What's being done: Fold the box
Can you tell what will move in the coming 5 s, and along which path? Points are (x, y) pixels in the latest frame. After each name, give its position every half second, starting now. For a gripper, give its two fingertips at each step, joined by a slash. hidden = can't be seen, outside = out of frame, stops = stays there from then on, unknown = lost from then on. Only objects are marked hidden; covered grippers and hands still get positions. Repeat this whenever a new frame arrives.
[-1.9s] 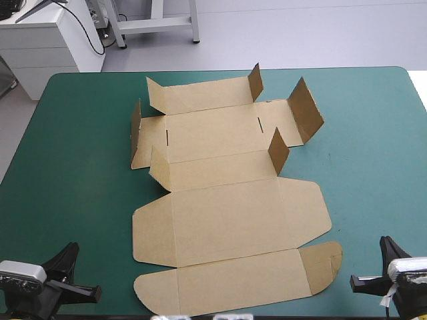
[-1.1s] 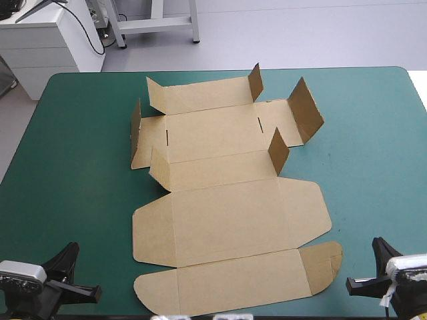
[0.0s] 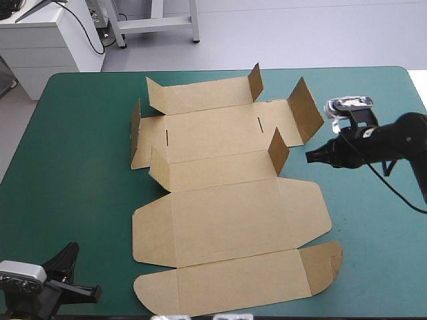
brown cardboard box: (230, 193) (230, 193) (230, 193) (230, 193) (241, 199) (250, 191) (241, 183) (231, 189) stops
left gripper: (71, 243)/(77, 245) (71, 243)/(77, 245) (71, 243)/(77, 245) (71, 243)/(77, 245) (71, 243)/(77, 245) (71, 243)/(77, 245) (71, 243)/(77, 245) (71, 243)/(77, 245) (71, 243)/(77, 245) (71, 242)/(77, 244) (69, 219)/(74, 220)
right gripper: (329, 143)/(336, 142) (294, 134)/(306, 132) (275, 138)/(288, 136) (270, 152)/(284, 149) (275, 149)/(279, 147) (263, 131)/(264, 127) (246, 127)/(246, 123) (238, 134)/(238, 130) (238, 134)/(242, 113) (252, 88)/(266, 75) (287, 101)/(302, 91)

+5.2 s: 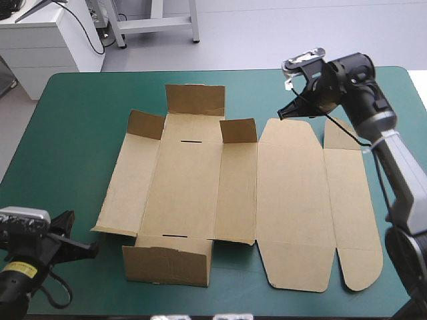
brown cardboard box: (234, 191) (234, 191) (234, 191) (234, 191) (234, 191) (232, 195) (231, 200) (224, 203) (217, 203) (222, 210) (220, 219)
left gripper: (68, 211)/(73, 213) (94, 188)/(98, 192) (103, 196)/(103, 200) (112, 195)/(106, 202) (127, 188)/(114, 200) (135, 176)/(123, 186) (139, 163)/(132, 168) (150, 143)/(147, 145) (166, 123)/(165, 127) (174, 125)/(174, 129) (183, 130)/(183, 134)
right gripper: (298, 105)/(314, 97) (339, 156)/(356, 149) (352, 194)/(370, 189) (354, 201)/(372, 196) (354, 202)/(372, 197) (355, 202)/(373, 197) (355, 202)/(373, 197) (355, 203)/(373, 199) (354, 207)/(372, 201) (354, 205)/(372, 200) (350, 188)/(367, 184)

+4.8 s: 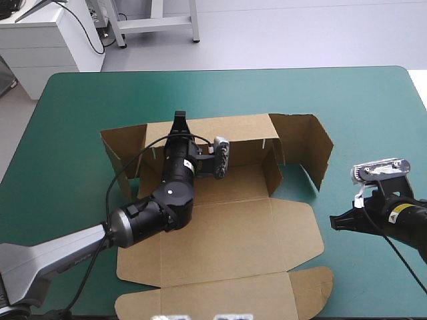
left gripper: (181, 125)/(181, 129) (185, 139)/(185, 143) stops
right gripper: (354, 201)/(372, 196) (340, 160)/(355, 156) (315, 98)/(326, 95) (308, 121)/(316, 119) (304, 143)/(311, 142) (305, 165)/(310, 163) (303, 174)/(307, 171) (279, 191)/(282, 188) (276, 191)/(278, 188) (273, 191)/(275, 187) (264, 176)/(268, 172)

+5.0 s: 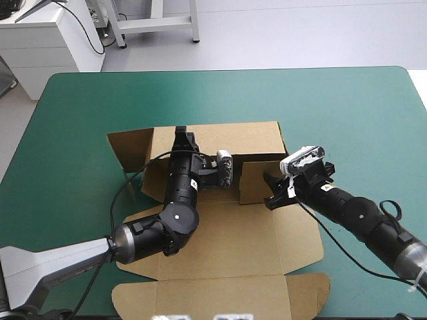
brown cardboard box: (219, 223) (222, 221) (224, 219) (225, 212) (225, 202) (230, 197) (234, 199) (237, 195) (241, 198) (246, 218) (250, 220)
left gripper: (183, 140)/(183, 144) (183, 140)/(183, 144) (184, 136)/(183, 145) (191, 128)/(188, 154) (201, 131)/(197, 160) (207, 155)/(202, 180) (147, 141)/(140, 159) (63, 118)/(58, 129) (66, 132)/(66, 136) (69, 136)/(69, 141) (70, 135)/(71, 140)
right gripper: (264, 176)/(268, 173) (266, 173)/(280, 167) (273, 166)/(281, 164) (272, 154)/(278, 152) (268, 138)/(274, 136) (274, 133)/(279, 131) (276, 134)/(282, 132) (279, 129)/(285, 127) (290, 128)/(295, 127) (301, 154)/(307, 152) (298, 155)/(305, 154)

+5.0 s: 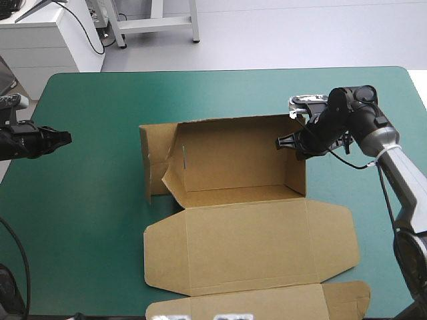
brown cardboard box: (250, 220) (250, 216) (250, 212) (250, 212) (248, 210) (243, 200) (238, 190) (237, 178) (242, 177) (249, 178) (255, 179)
left gripper: (70, 135)/(71, 140) (71, 135)/(71, 141) (72, 136)/(72, 142) (73, 137)/(73, 143) (76, 138)/(76, 143) (88, 137)/(88, 142) (99, 136)/(99, 141) (129, 139)/(129, 144) (145, 136)/(145, 142) (157, 133)/(157, 138) (165, 133)/(160, 141)
right gripper: (299, 156)/(306, 155) (290, 145)/(302, 144) (282, 137)/(302, 135) (280, 143)/(307, 141) (279, 148)/(303, 147) (287, 131)/(302, 129) (294, 114)/(301, 112) (296, 103)/(301, 102) (297, 106)/(303, 105) (299, 112)/(305, 111) (302, 115)/(307, 114)

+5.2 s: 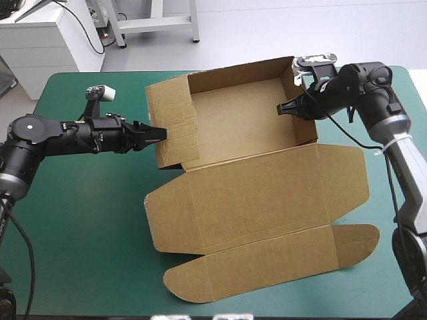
brown cardboard box: (257, 179) (248, 178) (244, 182) (238, 171) (244, 175) (239, 199) (233, 215) (230, 221) stops
left gripper: (166, 134)/(159, 143) (166, 123)/(162, 137) (178, 133)/(167, 146) (184, 133)/(163, 140) (168, 133)/(159, 134) (173, 140)/(167, 140) (175, 156)/(168, 156) (175, 150)/(158, 147) (161, 127)/(139, 123) (124, 159)/(104, 155) (100, 217)/(81, 214)
right gripper: (303, 115)/(308, 114) (296, 115)/(302, 114) (282, 114)/(287, 113) (276, 102)/(282, 101) (281, 106)/(286, 105) (285, 136)/(291, 135) (279, 156)/(290, 154) (269, 159)/(292, 157) (270, 146)/(298, 144) (273, 151)/(301, 151) (270, 161)/(297, 161)

